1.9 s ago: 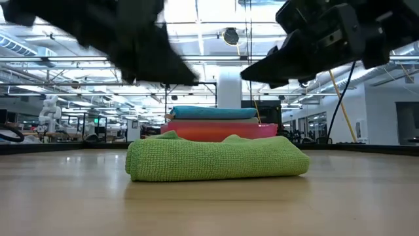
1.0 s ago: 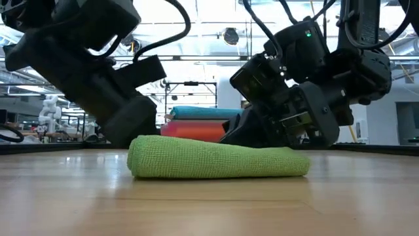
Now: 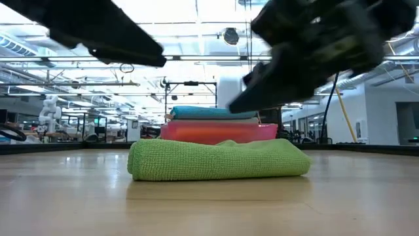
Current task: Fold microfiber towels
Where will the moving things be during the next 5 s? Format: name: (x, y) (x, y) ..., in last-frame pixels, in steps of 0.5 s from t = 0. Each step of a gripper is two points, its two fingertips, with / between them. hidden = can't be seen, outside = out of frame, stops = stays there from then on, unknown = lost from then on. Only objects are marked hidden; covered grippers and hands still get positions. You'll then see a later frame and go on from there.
green microfiber towel: (218, 161) (218, 161) (218, 161) (217, 161) (213, 159) (212, 120) (200, 130) (189, 139) (183, 143) (180, 144) (179, 146)
robot's left gripper: (167, 61)/(164, 52) (180, 112)/(171, 120) (174, 160)/(164, 186) (167, 176)/(162, 189) (168, 179)/(166, 183) (168, 105)/(167, 105) (166, 100)/(165, 100) (164, 122)/(164, 122) (150, 132)/(151, 133) (143, 135)/(145, 136) (141, 99)/(146, 97)
robot's right gripper: (230, 108)/(228, 109) (315, 138)/(289, 130) (320, 157)/(283, 142) (295, 169)/(264, 149) (278, 170)/(274, 168) (282, 99)/(281, 99) (242, 95)/(241, 96) (224, 107)/(224, 107) (221, 110)/(220, 112) (215, 107)/(213, 108) (198, 155)/(198, 155)

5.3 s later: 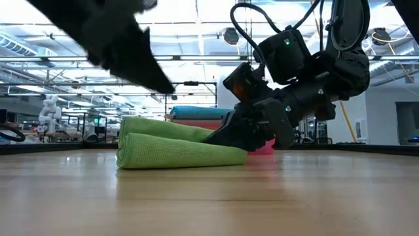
green microfiber towel: (178, 146) (181, 146) (184, 145) (189, 141) (191, 136) (192, 130) (194, 130) (196, 133) (197, 135) (196, 122) (200, 95)
robot's left gripper: (168, 87)/(175, 86) (145, 112)/(152, 114) (141, 142)/(146, 143) (155, 120)/(155, 120) (171, 98)/(171, 97) (174, 87)/(173, 87) (175, 86)/(176, 82) (157, 86)/(166, 48) (178, 109)/(192, 89) (187, 121)/(188, 119) (187, 46)/(187, 46)
robot's right gripper: (197, 153)/(197, 153) (196, 136)/(196, 136) (196, 137)/(196, 137) (215, 112)/(214, 112) (232, 96)/(221, 109) (231, 102)/(218, 115) (225, 110)/(224, 111) (241, 126)/(241, 126) (238, 122)/(238, 122) (233, 106)/(233, 106) (227, 42)/(227, 42)

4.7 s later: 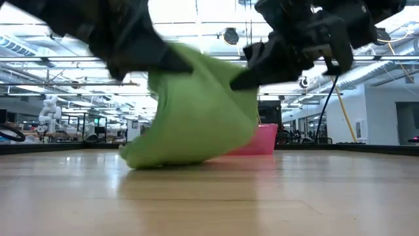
green microfiber towel: (195, 113) (203, 83) (207, 61) (199, 71) (199, 79) (201, 83) (205, 83) (209, 83) (213, 82) (213, 85) (212, 90)
robot's left gripper: (191, 79)/(192, 78) (193, 36)/(193, 35) (195, 40)/(195, 40) (186, 56)/(187, 56) (185, 60)/(185, 60) (189, 69)/(189, 70) (192, 75)/(192, 75) (195, 76)/(195, 76) (199, 75)/(200, 74) (196, 83)/(197, 82) (193, 87)/(194, 86)
robot's right gripper: (231, 89)/(231, 89) (229, 28)/(229, 28) (225, 25)/(225, 25) (214, 43)/(214, 43) (214, 50)/(214, 50) (218, 58)/(218, 58) (223, 65)/(223, 65) (233, 74)/(233, 75) (239, 71)/(239, 72) (241, 75)/(241, 75) (236, 79)/(236, 79)

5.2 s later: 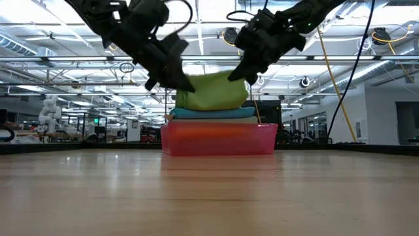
green microfiber towel: (211, 92) (208, 98) (208, 101) (208, 102) (208, 105) (208, 107) stops
robot's left gripper: (192, 91)/(193, 91) (189, 103)/(190, 102) (186, 104)/(191, 103) (180, 106)/(189, 105) (182, 103)/(190, 102) (188, 65)/(195, 62) (205, 86)/(206, 86) (201, 99)/(201, 99) (192, 108)/(193, 107) (194, 92)/(194, 92) (192, 112)/(192, 111)
robot's right gripper: (231, 79)/(231, 79) (224, 97)/(224, 97) (225, 100)/(225, 102) (211, 72)/(209, 75) (206, 102)/(206, 102) (206, 113)/(206, 113) (206, 113)/(206, 113) (206, 109)/(206, 109) (208, 113)/(208, 113) (205, 103)/(205, 103) (205, 108)/(205, 108)

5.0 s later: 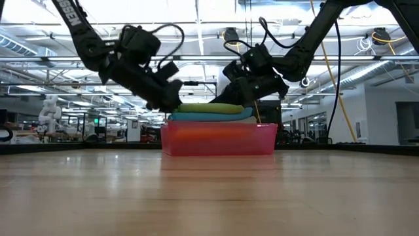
green microfiber towel: (209, 108) (209, 110) (209, 112) (209, 113) (209, 113) (209, 112) (206, 114) stops
robot's left gripper: (192, 112)/(192, 111) (192, 121)/(193, 121) (192, 118)/(193, 118) (203, 105)/(204, 105) (205, 119)/(205, 119) (206, 117)/(206, 117) (205, 120)/(205, 119) (206, 106)/(206, 106) (199, 111)/(200, 111) (197, 125)/(197, 125) (200, 112)/(200, 112)
robot's right gripper: (205, 108)/(205, 108) (205, 122)/(205, 122) (206, 121)/(206, 121) (204, 115)/(204, 115) (205, 94)/(205, 94) (203, 101)/(203, 101) (202, 123)/(202, 123) (202, 135)/(202, 135) (203, 136)/(203, 136) (204, 136)/(204, 136) (203, 118)/(203, 118)

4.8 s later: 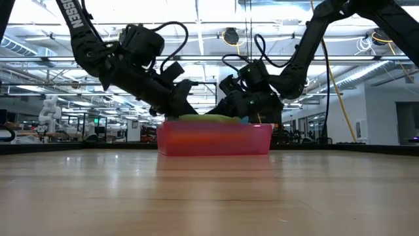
green microfiber towel: (205, 119) (205, 114) (204, 109) stops
robot's left gripper: (199, 119)/(200, 119) (202, 93)/(202, 93) (188, 72)/(189, 71) (166, 33)/(166, 32) (170, 48)/(170, 47) (158, 70)/(158, 69) (144, 83)/(144, 82) (133, 79)/(133, 79) stops
robot's right gripper: (203, 128)/(203, 128) (205, 102)/(205, 102) (221, 76)/(221, 76) (256, 38)/(256, 38) (288, 55)/(288, 55) (298, 76)/(298, 76) (302, 79)/(302, 79) (305, 81)/(305, 81) (310, 69)/(310, 69) (320, 58)/(320, 58) (324, 54)/(324, 54)

